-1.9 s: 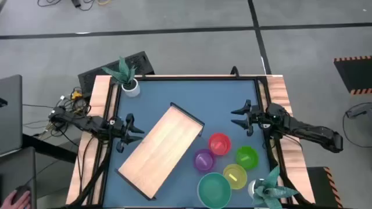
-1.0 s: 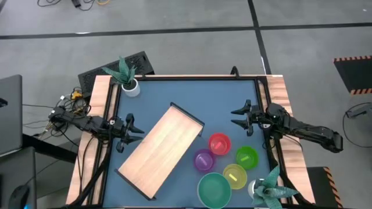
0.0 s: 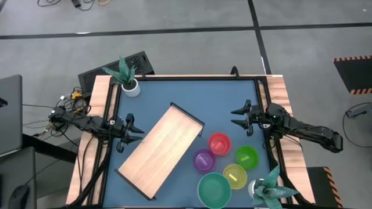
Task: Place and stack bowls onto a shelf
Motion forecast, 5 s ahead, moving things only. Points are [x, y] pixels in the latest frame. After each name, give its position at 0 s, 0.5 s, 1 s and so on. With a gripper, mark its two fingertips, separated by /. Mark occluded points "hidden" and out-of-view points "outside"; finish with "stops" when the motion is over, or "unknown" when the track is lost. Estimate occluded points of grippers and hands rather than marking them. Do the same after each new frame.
robot's left gripper: [144, 134]/[143, 138] [144, 133]/[143, 138] [144, 123]/[144, 126] [141, 117]/[140, 118] [126, 99]/[123, 100] [121, 85]/[119, 86] [136, 95]/[135, 102] [141, 103]/[139, 111] [143, 108]/[142, 117] stops
robot's right gripper: [231, 120]/[230, 113] [231, 120]/[231, 113] [231, 120]/[230, 113] [234, 114]/[231, 111] [287, 94]/[277, 87] [278, 82]/[272, 76] [244, 100]/[249, 97] [226, 135]/[229, 128] [219, 167]/[222, 159] [214, 169]/[217, 160] [215, 172]/[216, 161]

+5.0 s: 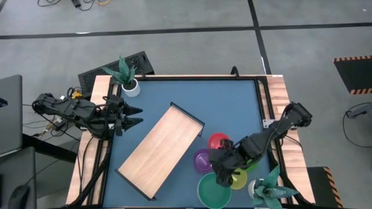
teal bowl: [214, 190] [214, 190] [214, 190] [212, 191] [210, 189] [192, 159] [175, 147] [174, 140] [176, 132] [179, 124] [176, 123]
robot's left gripper: [143, 111]/[143, 119] [143, 112]/[144, 120] [145, 114]/[147, 123] [145, 114]/[147, 123] [145, 114]/[147, 123] [146, 122]/[145, 131] [145, 123]/[145, 131] [145, 120]/[146, 128] stops
robot's right gripper: [215, 172]/[216, 161] [215, 179]/[215, 168] [213, 179]/[213, 171] [213, 175]/[213, 174] [209, 172]/[210, 171] [192, 142]/[192, 141] [174, 132]/[174, 131] [181, 120]/[181, 119] [180, 115]/[180, 114] [184, 111]/[185, 110] [182, 112]/[182, 110]

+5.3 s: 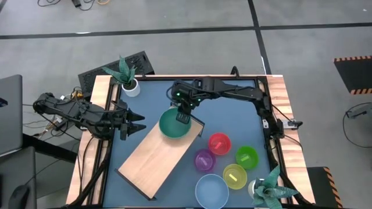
purple bowl: [205, 161] [205, 161] [205, 161] [205, 161] [205, 161] [205, 161] [204, 160] [204, 159] [202, 155] [201, 152] [200, 157]
robot's right gripper: [179, 112]/[181, 107] [197, 124]/[201, 116] [206, 151]/[210, 142] [197, 164]/[200, 156] [194, 169]/[198, 162] [193, 171]/[197, 164] [195, 170]/[198, 163] [196, 169]/[198, 163] [195, 168]/[197, 163] [196, 162]/[196, 162] [199, 163]/[199, 163]

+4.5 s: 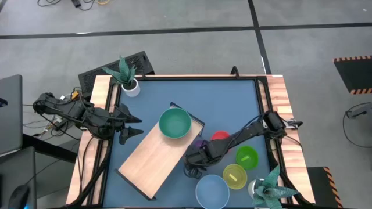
purple bowl: [201, 152] [200, 157] [198, 163] [196, 168] [196, 168] [196, 167] [196, 167] [197, 169] [202, 160] [204, 158] [205, 158]
robot's right gripper: [196, 162]/[196, 162] [199, 163]/[199, 163] [201, 160]/[201, 160] [203, 158]/[203, 157] [202, 165]/[205, 158] [204, 161]/[208, 154] [204, 163]/[207, 158] [206, 159]/[206, 159] [208, 151]/[208, 151] [214, 145]/[214, 145] [218, 141]/[221, 138]

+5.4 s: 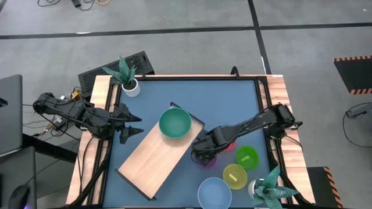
purple bowl: [205, 157] [206, 157] [206, 156] [205, 158] [204, 156] [202, 154] [188, 157] [169, 161] [164, 160] [161, 158] [159, 159]
robot's right gripper: [208, 153]/[214, 147] [215, 160]/[222, 155] [213, 162]/[220, 159] [215, 155]/[215, 155] [213, 153]/[213, 153] [216, 149]/[216, 149] [198, 152]/[198, 152] [175, 152]/[176, 152] [174, 153]/[174, 153] [171, 151]/[173, 150] [164, 152]/[167, 150]

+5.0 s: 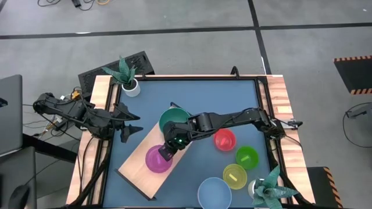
red bowl: [224, 140] [224, 140] hidden [225, 140] [225, 140] [219, 139] [184, 138] [174, 143] [164, 148] [160, 151] [158, 154]
robot's left gripper: [140, 119]/[143, 128] [140, 119]/[143, 128] [140, 119]/[143, 128] [140, 118]/[143, 127] [140, 117]/[143, 125] [139, 117]/[143, 124] [139, 117]/[143, 125] [138, 117]/[142, 125] [138, 114]/[142, 121] [137, 113]/[142, 120] [137, 112]/[142, 118]
robot's right gripper: [164, 152]/[167, 150] [189, 150]/[193, 146] [212, 149]/[217, 144] [218, 152]/[223, 146] [219, 150]/[221, 148] [215, 146]/[216, 146] [186, 149]/[186, 149] [172, 157]/[172, 157] [173, 156]/[172, 156] [171, 156]/[170, 156] [170, 158]/[170, 158]

